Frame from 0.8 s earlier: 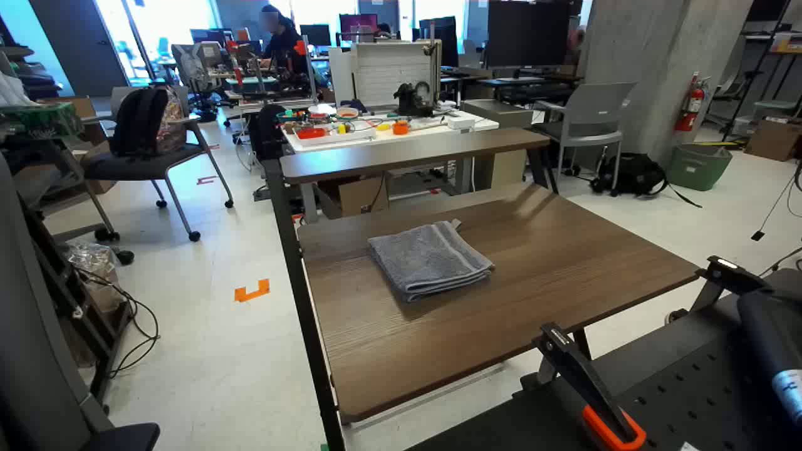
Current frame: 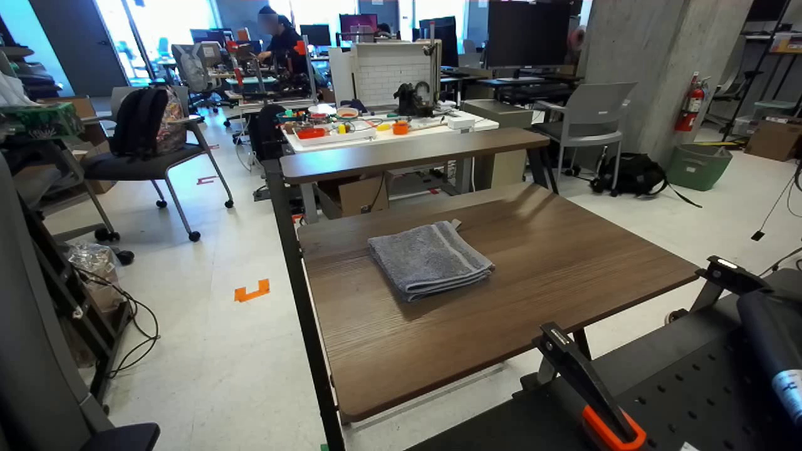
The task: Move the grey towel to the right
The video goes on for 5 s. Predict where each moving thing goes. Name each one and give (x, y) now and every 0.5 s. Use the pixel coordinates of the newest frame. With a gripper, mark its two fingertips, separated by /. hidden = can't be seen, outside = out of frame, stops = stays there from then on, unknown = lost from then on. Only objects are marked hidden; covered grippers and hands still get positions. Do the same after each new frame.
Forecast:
gripper: outside outside outside outside outside outside outside outside outside (517, 50)/(435, 45) (502, 78)/(427, 75)

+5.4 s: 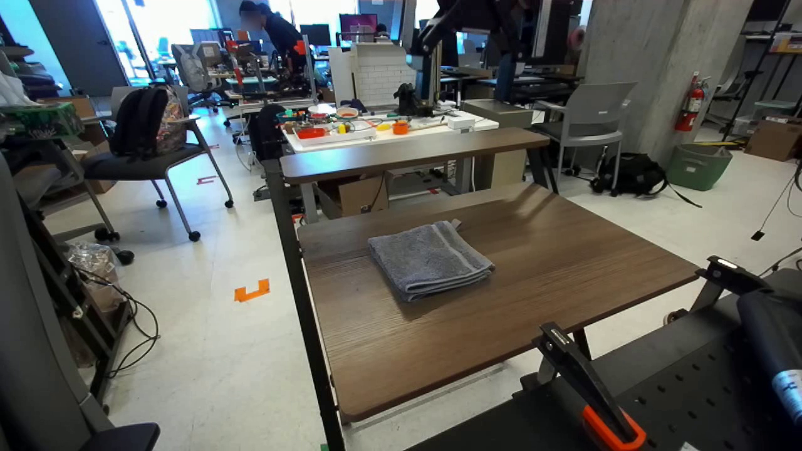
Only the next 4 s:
grey folded towel: (430, 259) (430, 259) (430, 259) (430, 259) (430, 259) (445, 252) (462, 243) (494, 228) (503, 224)
gripper: (500, 101)/(428, 100) (477, 154)/(415, 156) (463, 198)/(411, 202) (466, 236)/(420, 242) (465, 248)/(422, 256) (467, 247)/(425, 254) (494, 236)/(454, 242) (526, 224)/(486, 229) (534, 215)/(495, 219)

